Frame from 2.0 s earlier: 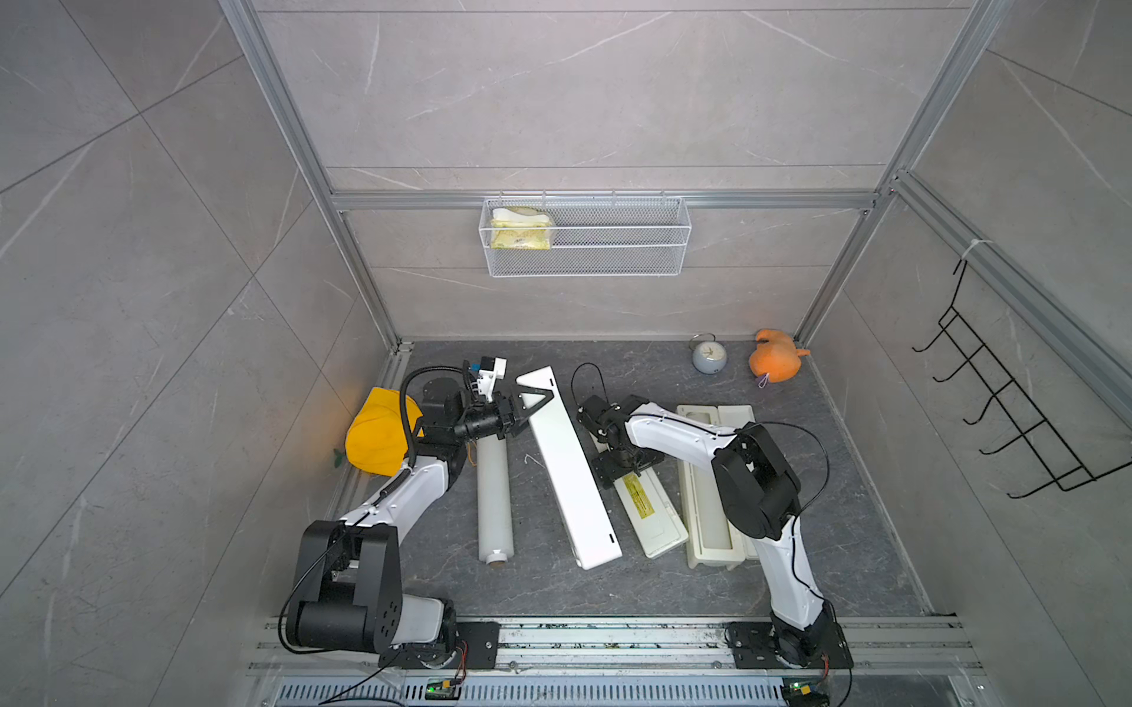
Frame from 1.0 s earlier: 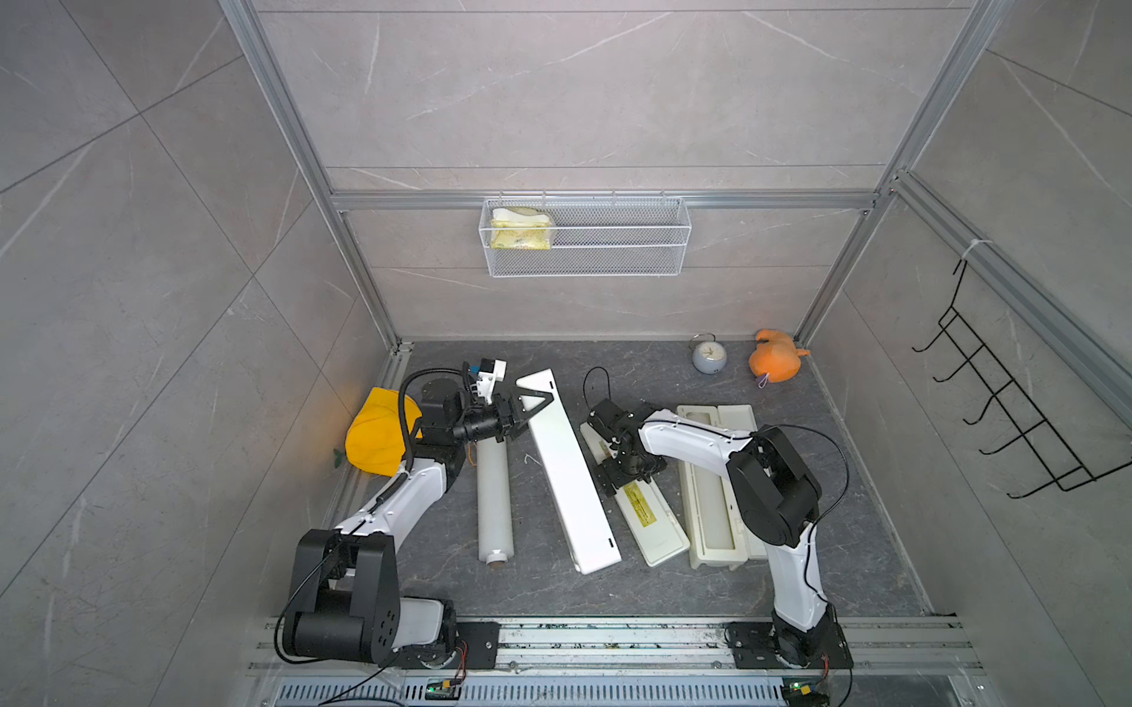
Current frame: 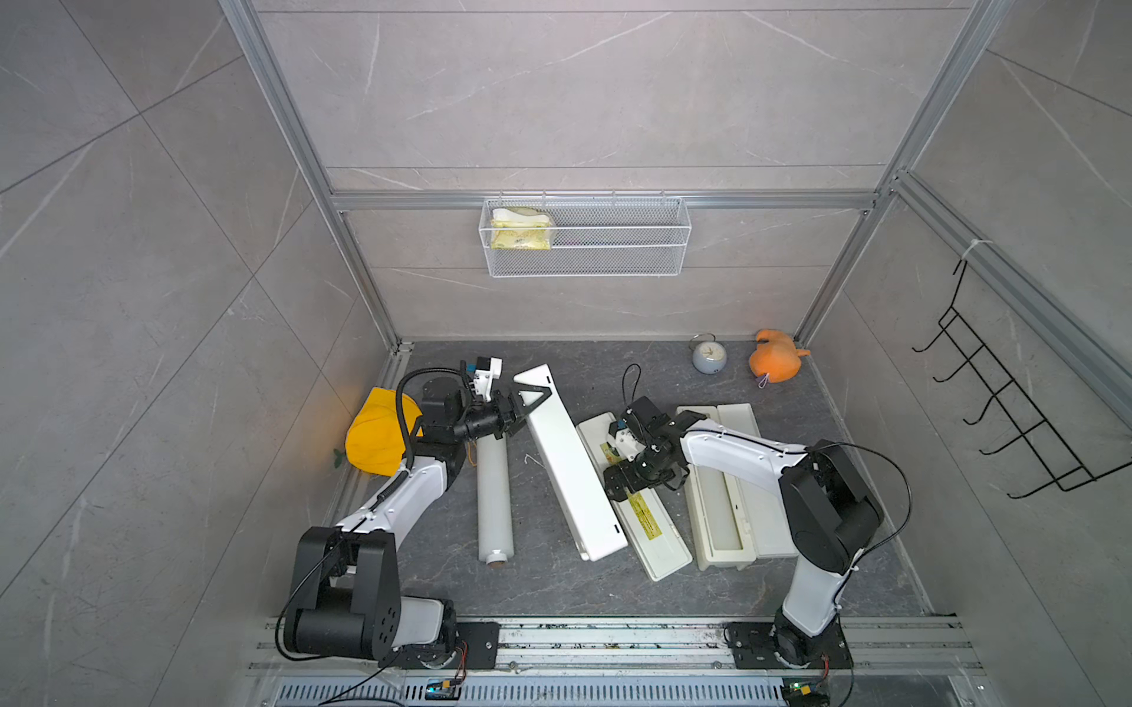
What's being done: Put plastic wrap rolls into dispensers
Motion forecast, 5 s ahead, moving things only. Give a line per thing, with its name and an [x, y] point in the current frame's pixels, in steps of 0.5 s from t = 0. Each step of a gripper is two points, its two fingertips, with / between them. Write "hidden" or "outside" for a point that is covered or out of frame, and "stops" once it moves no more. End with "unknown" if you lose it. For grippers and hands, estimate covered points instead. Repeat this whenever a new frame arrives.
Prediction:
long white dispenser base: [570, 463] [565, 431] [548, 419] [548, 415] [553, 421] [570, 422] [572, 418] [570, 417] [582, 434] [580, 461] [568, 470]
robot's left gripper: [539, 407]/[548, 392] [523, 385]/[538, 364] [500, 381]/[517, 360] [504, 374]/[525, 353] [510, 385]/[532, 365] [540, 376]/[554, 361] [555, 362]/[557, 352] [554, 359]/[553, 347] [512, 344]/[518, 325] [476, 387]/[499, 364] [456, 462]/[487, 433]
robot's right gripper: [608, 496]/[642, 481] [611, 502]/[645, 486] [609, 502]/[642, 486] [608, 496]/[642, 480] [601, 464]/[637, 451] [570, 469]/[591, 457] [576, 462]/[578, 459] [577, 458]/[577, 458] [589, 468]/[590, 468] [567, 492]/[569, 492] [540, 497]/[565, 496]

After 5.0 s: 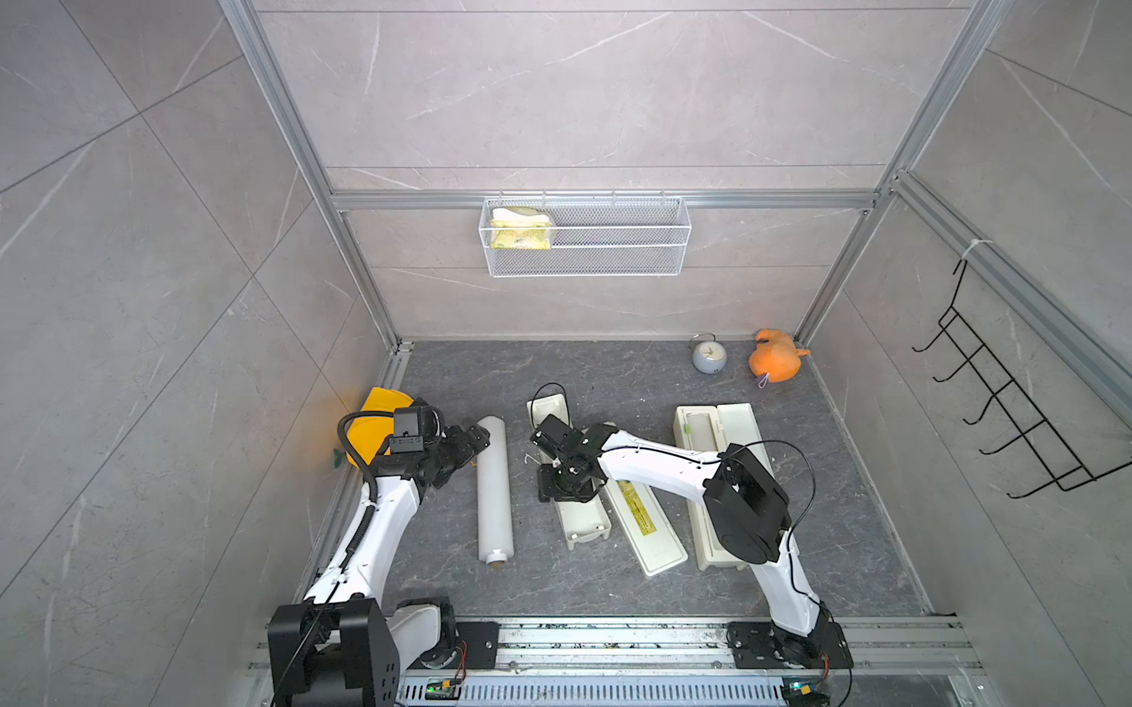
plastic wrap roll: [493, 490] [493, 490] [500, 488] [498, 486] [497, 467] [501, 478] [516, 464] [540, 449] [566, 472] stops
robot's left gripper: [456, 462]/[487, 433] [477, 496]/[510, 473] [486, 499]/[516, 489] [484, 496]/[514, 489] [482, 474]/[513, 462] [486, 496]/[517, 484] [498, 474]/[530, 464] [523, 453]/[556, 443] [548, 470]/[579, 463] stops
robot's right gripper: [540, 497]/[565, 496] [530, 485]/[574, 481] [569, 478]/[612, 477] [587, 473]/[627, 474] [579, 482]/[609, 483] [573, 488]/[601, 491] [566, 493]/[595, 496] [599, 467]/[628, 473] [622, 470]/[651, 477] stops

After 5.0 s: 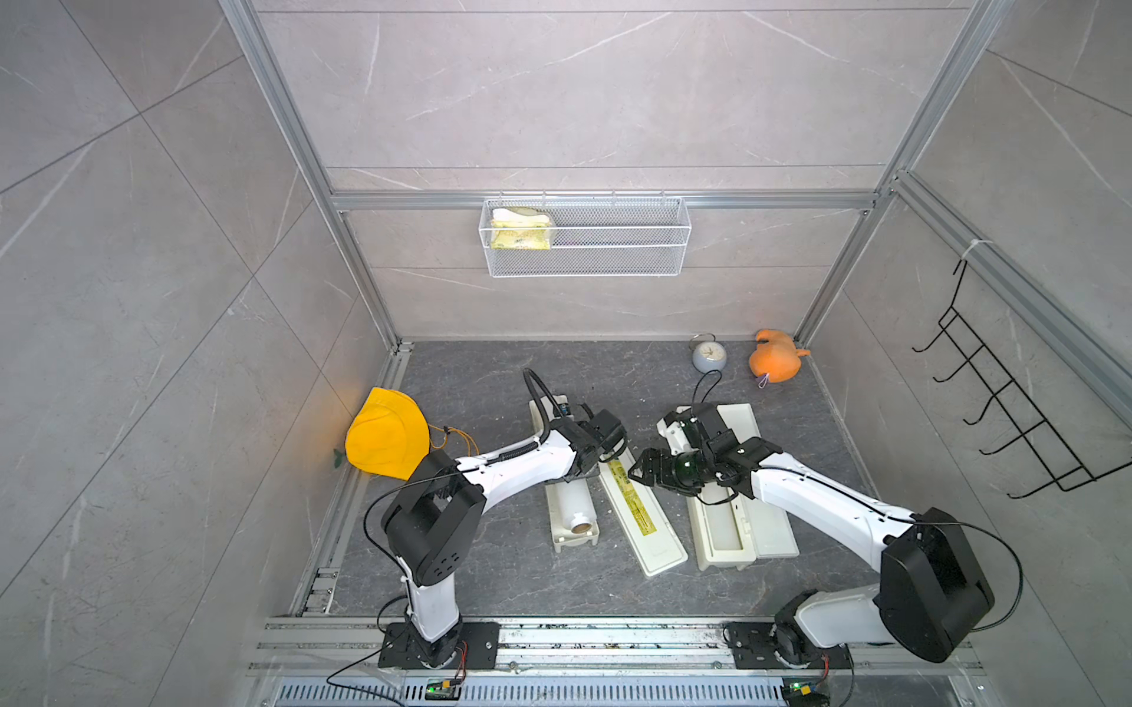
white dispenser lid with yellow label: [635, 498] [635, 498] [635, 498] [635, 498] [635, 498] [635, 498] [633, 498] [624, 483] [593, 464] [559, 468] [548, 470]
robot's left gripper: [548, 467]/[578, 461] [544, 469]/[574, 465] [543, 470]/[574, 466] [537, 467]/[574, 461] [525, 465]/[564, 456] [495, 488]/[534, 473] [500, 490]/[537, 474] [494, 488]/[527, 469] [498, 486]/[524, 465] [498, 500]/[521, 478] [499, 501]/[517, 478]
robot's right gripper: [629, 474]/[658, 482] [629, 476]/[658, 484] [630, 481]/[659, 489] [630, 482]/[659, 490] [621, 494]/[660, 490] [614, 508]/[653, 492] [613, 511]/[650, 494] [605, 492]/[641, 483] [565, 470]/[601, 473] [533, 468]/[573, 473] [532, 470]/[574, 473]

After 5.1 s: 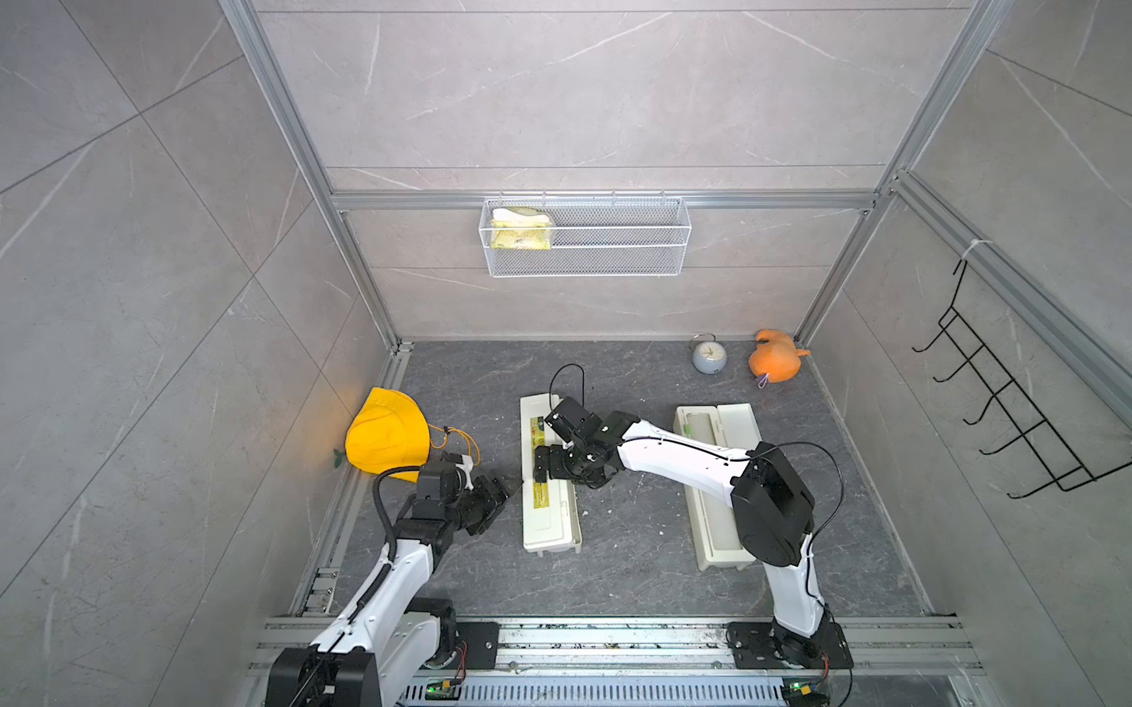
robot's left gripper: [503, 503]/[521, 480] [527, 501]/[542, 484] [535, 503]/[551, 489] [536, 505]/[555, 495] [536, 505]/[557, 496] [541, 502]/[560, 494] [538, 489]/[562, 477] [537, 442]/[558, 431] [540, 434]/[556, 424] [537, 438]/[555, 426] [501, 446]/[517, 430]
robot's right gripper: [535, 475]/[578, 478] [545, 493]/[586, 495] [546, 504]/[579, 507] [552, 506]/[576, 511] [552, 509]/[577, 513] [560, 504]/[576, 509] [558, 487]/[577, 494] [559, 422]/[577, 431] [563, 416]/[572, 422] [561, 425]/[583, 434] [546, 439]/[587, 435]

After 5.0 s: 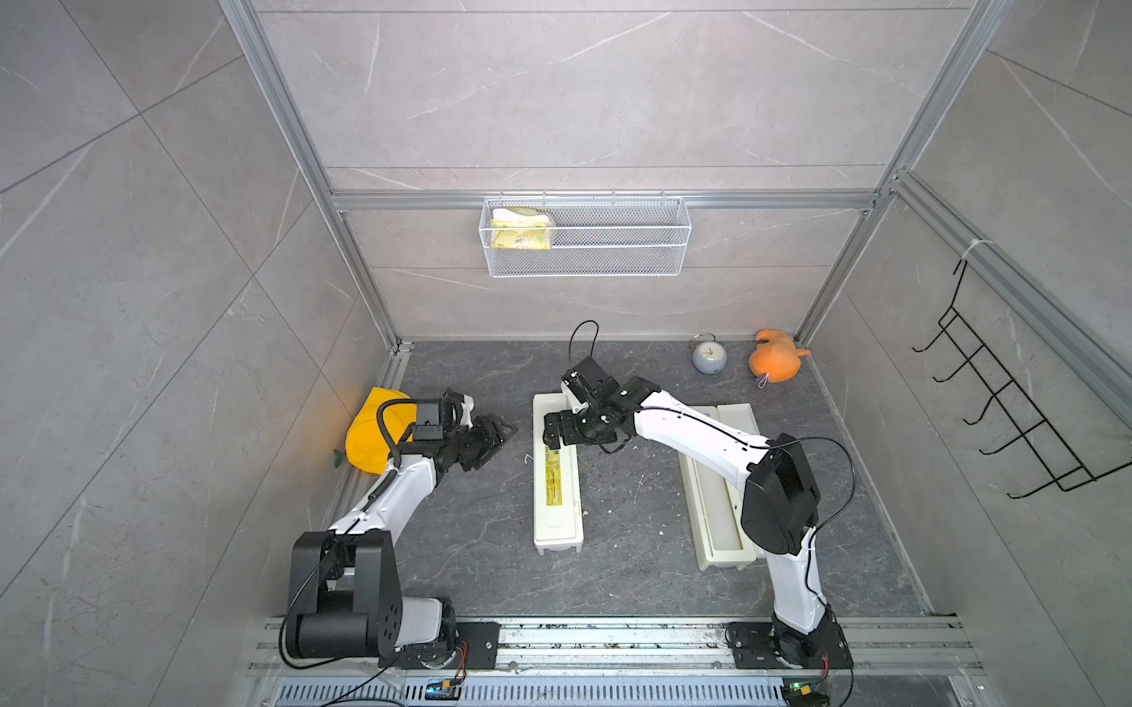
white dispenser lid with yellow label: [555, 472] [555, 472] [555, 472] [555, 471] [557, 466] [571, 460] [590, 459] [592, 463] [594, 463] [600, 466] [603, 468]
robot's left gripper: [501, 446]/[517, 430] [511, 489]/[524, 470] [520, 486]/[532, 468] [522, 489]/[534, 471] [529, 488]/[543, 469] [532, 487]/[549, 468] [529, 486]/[546, 470] [528, 470]/[545, 458] [530, 460]/[547, 450] [543, 460]/[561, 452] [542, 462]/[560, 454]
robot's right gripper: [546, 439]/[587, 435] [540, 453]/[582, 449] [534, 455]/[577, 452] [534, 455]/[575, 453] [529, 452]/[570, 453] [535, 451]/[578, 448] [574, 451]/[617, 449] [591, 449]/[633, 450] [659, 434]/[702, 440] [651, 459]/[692, 465] [639, 453]/[679, 461]

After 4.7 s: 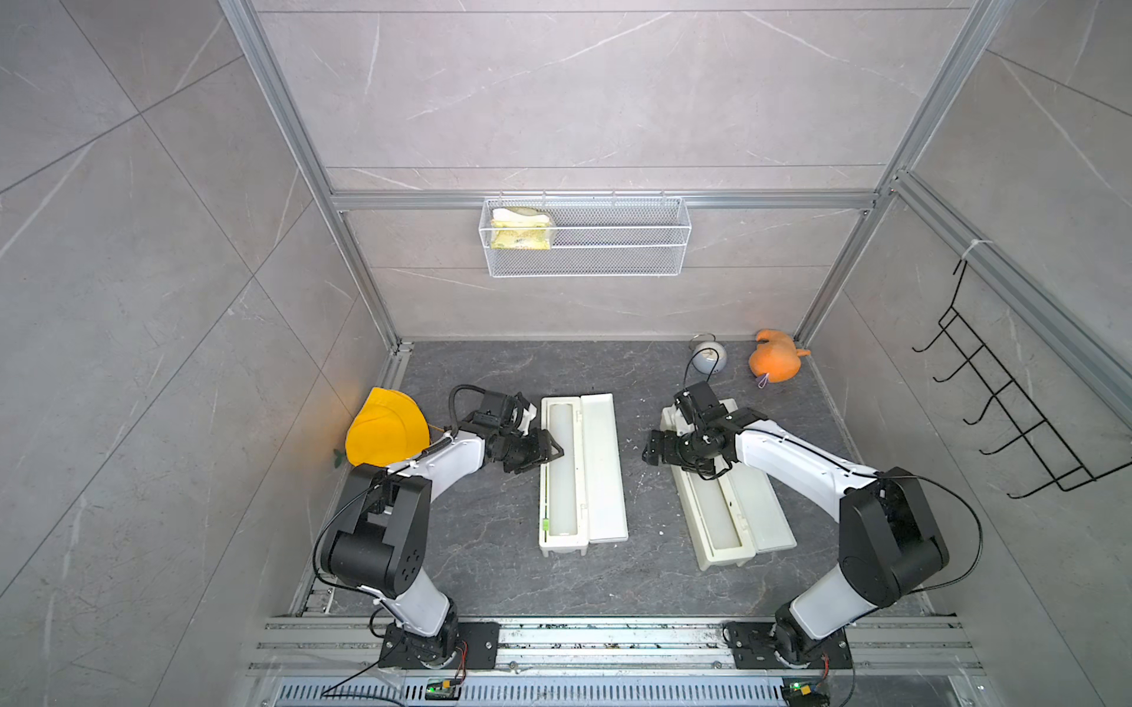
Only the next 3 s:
robot's left gripper: [546, 461]/[564, 453] [529, 452]/[547, 443] [446, 432]/[481, 418] [429, 453]/[467, 446] stops
robot's right gripper: [643, 457]/[683, 465] [655, 438]/[696, 447] [756, 435]/[798, 455] [757, 433]/[797, 451] [754, 427]/[793, 444] [722, 429]/[763, 432] [715, 432]/[757, 433]

